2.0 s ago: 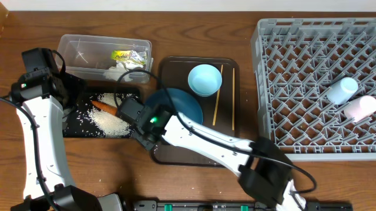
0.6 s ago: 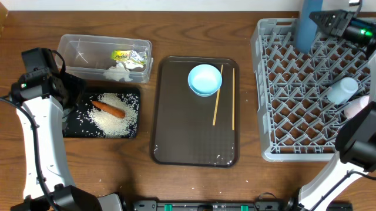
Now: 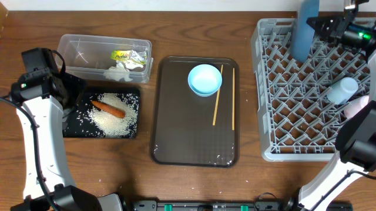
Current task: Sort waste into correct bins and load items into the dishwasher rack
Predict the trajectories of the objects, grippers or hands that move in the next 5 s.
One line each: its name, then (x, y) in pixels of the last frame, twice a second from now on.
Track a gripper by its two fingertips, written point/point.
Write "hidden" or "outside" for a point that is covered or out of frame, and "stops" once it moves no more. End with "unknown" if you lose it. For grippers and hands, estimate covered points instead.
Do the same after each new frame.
dark blue plate: (305, 29) (314, 38) (321, 48) (323, 62) stops
light blue bowl: (204, 80) (204, 80) (204, 80) (204, 80) (204, 80) (204, 80) (204, 80) (204, 80) (218, 60) (287, 25) (344, 29)
robot's right gripper: (308, 20)/(308, 20) (322, 24)/(322, 28) (351, 16)/(365, 34) (340, 15)/(366, 31) (236, 39)/(267, 38) (184, 72)/(204, 67) (182, 83)/(197, 78) (190, 90)/(192, 89) (190, 75)/(190, 75) (301, 16)/(301, 16) outside

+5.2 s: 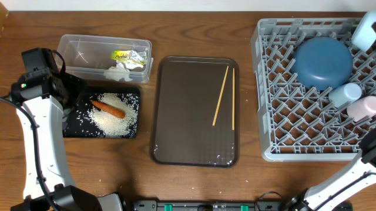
light blue bowl: (367, 30) (368, 40) (370, 46) (366, 41) (366, 43) (372, 53) (374, 61) hidden (372, 64) stops
robot's right gripper: outside outside outside outside outside outside outside (297, 27)/(325, 41) (212, 57)/(238, 60) (210, 85)/(222, 86) (218, 90)/(228, 91)

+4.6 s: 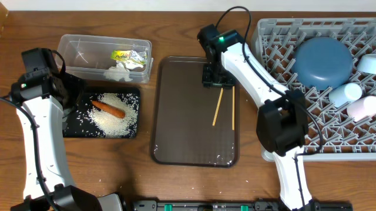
wooden chopstick: (220, 96) (220, 96) (220, 96) (221, 97) (267, 50) (269, 60) (267, 69) hidden hidden hidden hidden
robot's right gripper: (211, 87)/(223, 88) (219, 88)/(230, 90) (218, 92)/(226, 93) (222, 92)/(222, 92) (274, 43)/(274, 43) (282, 51)/(282, 51) (255, 60)/(282, 59) (234, 65)/(256, 66) (217, 84)/(234, 83) (222, 93)/(236, 93) (222, 96)/(235, 96)

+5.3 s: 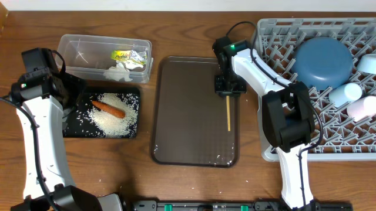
wooden chopstick: (228, 100) (240, 87) (287, 45) (277, 66) (271, 79) stops
robot's right gripper: (224, 97)/(230, 97) (226, 92)/(226, 92) (289, 41)/(289, 41) (273, 58)/(280, 57) (267, 64)/(287, 66) (255, 90)/(287, 87) (254, 131)/(285, 125) (249, 117)/(279, 108) (245, 119)/(274, 104) (258, 123)/(288, 114) (269, 122)/(301, 117)

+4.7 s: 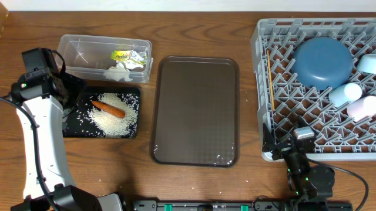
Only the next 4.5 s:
robot's left gripper: (62, 118)/(77, 90) (62, 118)/(77, 90) (62, 118)/(77, 90) (66, 131)/(82, 103) (87, 119)/(110, 99) (100, 130)/(125, 118) (103, 126)/(130, 120) (101, 122)/(130, 118) stops

